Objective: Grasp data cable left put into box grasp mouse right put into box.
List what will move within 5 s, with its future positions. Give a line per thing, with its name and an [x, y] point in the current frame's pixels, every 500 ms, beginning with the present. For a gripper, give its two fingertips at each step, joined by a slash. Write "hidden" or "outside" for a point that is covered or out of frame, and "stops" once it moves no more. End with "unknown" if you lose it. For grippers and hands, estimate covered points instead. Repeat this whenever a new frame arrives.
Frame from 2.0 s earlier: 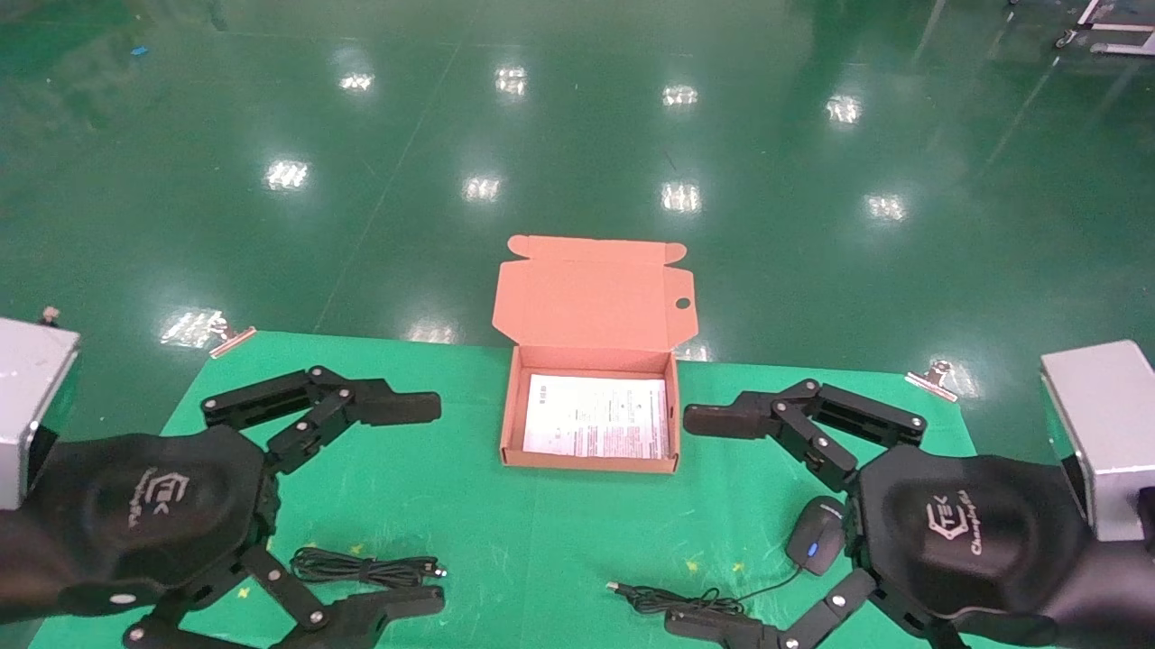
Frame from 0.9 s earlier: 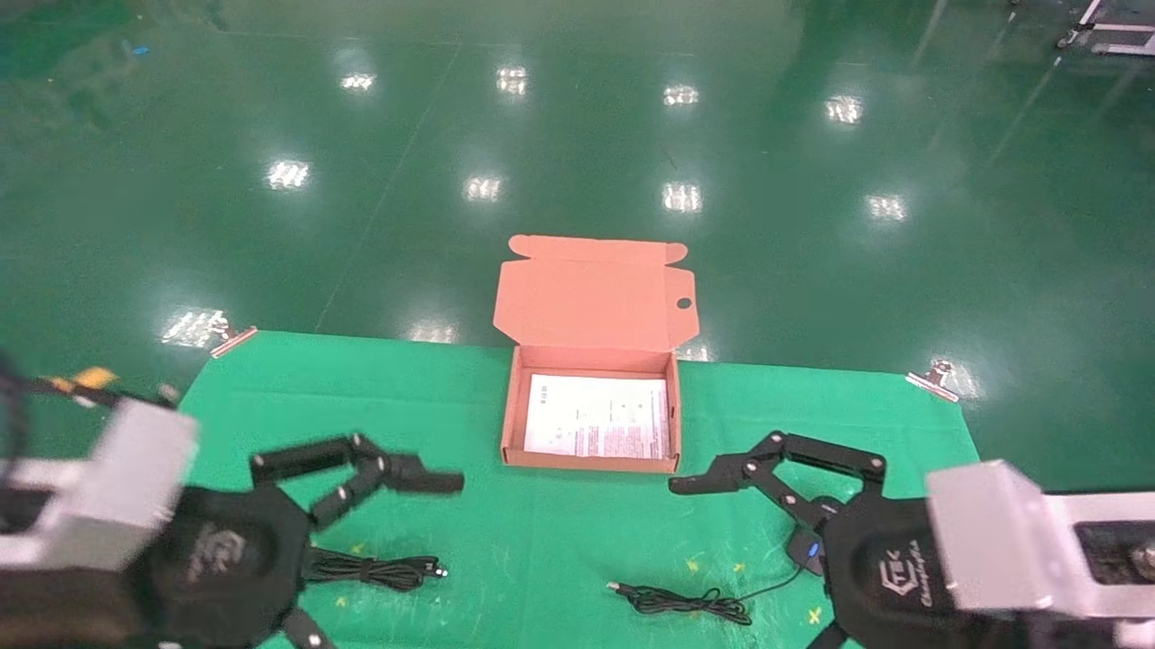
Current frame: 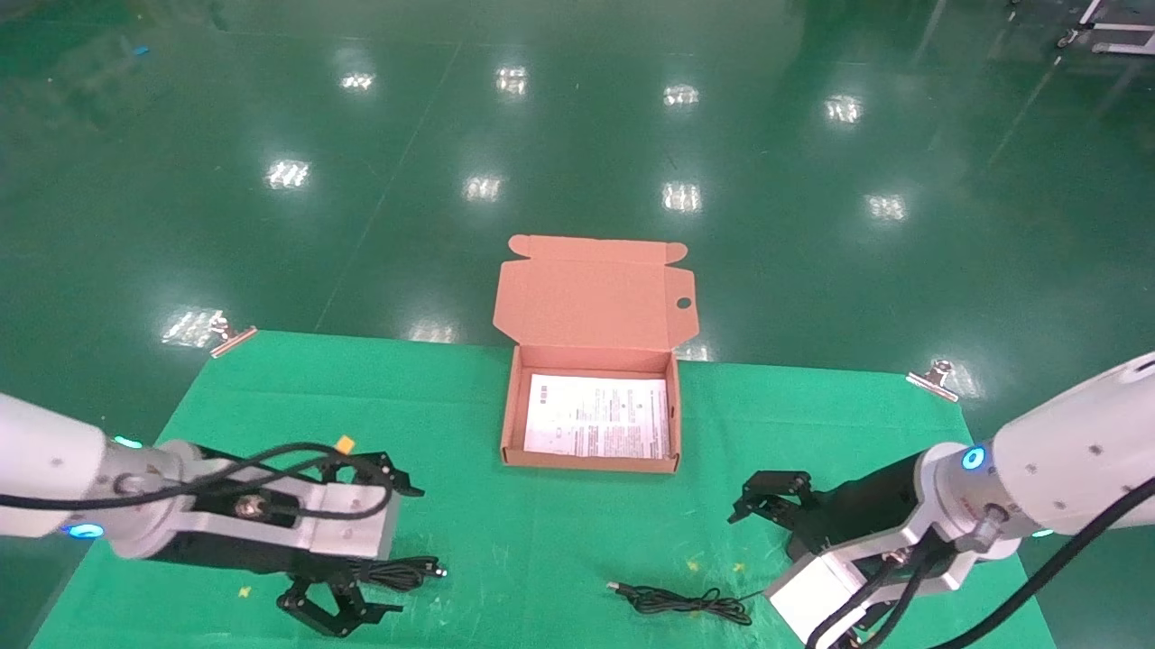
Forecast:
coiled black data cable: [366, 570] [366, 570] [366, 570] [366, 570] [368, 570] [369, 570] [369, 535] [367, 449] [365, 362] [372, 284] [379, 205]
black wired mouse: [780, 555] [780, 555] [780, 555] [780, 555] [780, 556] [780, 557] [769, 518] [741, 420] [713, 323] [664, 248] [616, 174]
robot's left gripper: [383, 619]/[407, 528] [353, 631]/[376, 551] [356, 627]/[363, 553] [354, 617]/[356, 547] [355, 612]/[356, 548] [359, 603]/[361, 559] [362, 590]/[363, 574] [361, 552]/[361, 542] [365, 374]/[364, 365] [386, 213]/[384, 203] [374, 195]/[371, 185]
robot's right gripper: [800, 602]/[744, 531] [791, 622]/[745, 551] outside/[715, 580] outside/[703, 580] outside/[702, 582] [719, 639]/[703, 593] [712, 624]/[706, 608] [727, 562]/[726, 556] [721, 301]/[722, 295] [608, 116]/[609, 109] [577, 106]/[577, 98]

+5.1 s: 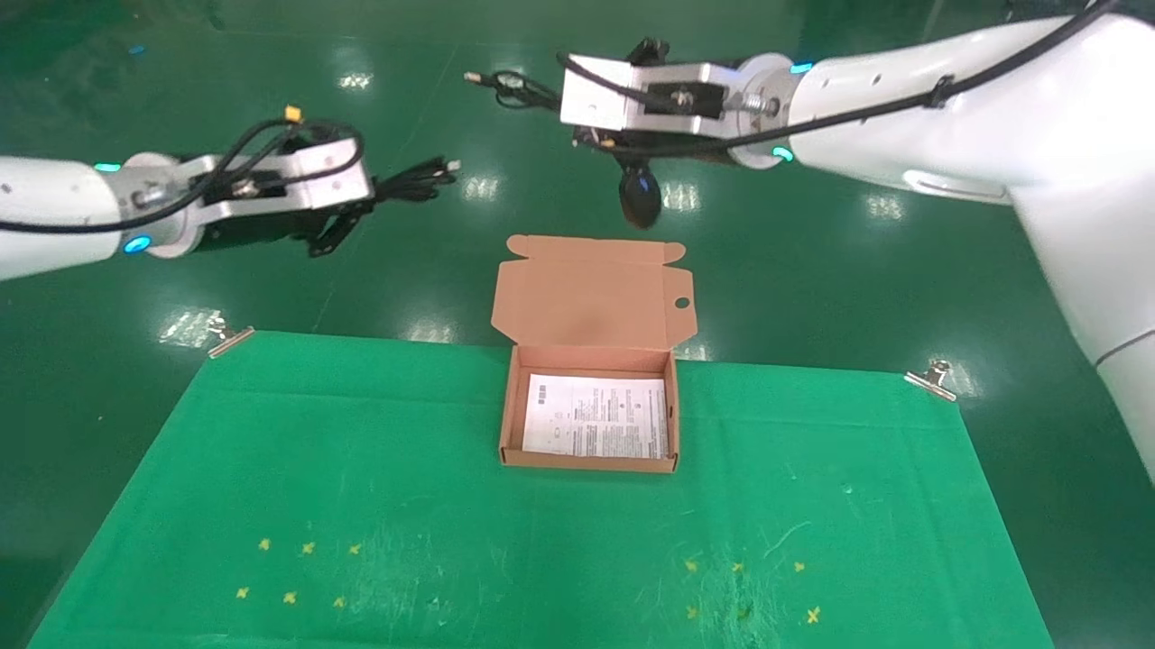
coiled black data cable: [381, 189] [340, 217] [300, 245] [301, 245] [328, 257] [469, 316] [574, 363] [604, 403] [601, 408] stops
black wired mouse: [606, 159] [559, 256] [512, 353] [546, 392] [556, 400] [585, 420] [584, 420] [582, 422] stops
robot's left gripper: [366, 207]/[363, 197] [300, 255]/[297, 246] [275, 263]/[273, 253] [275, 263]/[272, 254] [311, 276]/[309, 267] [452, 322]/[452, 313] [551, 371]/[552, 363] [584, 405]/[585, 397] [587, 410]/[588, 398] [567, 320]/[565, 291] [544, 259]/[530, 203]
robot's right gripper: [576, 124]/[577, 117] [545, 236]/[545, 230] [516, 316]/[517, 311] [562, 370]/[564, 365] [581, 378]/[583, 371] [647, 335]/[658, 314] [740, 321]/[768, 274] [775, 344]/[813, 284] [778, 347]/[817, 286] [795, 264]/[840, 197] [811, 215]/[857, 140]

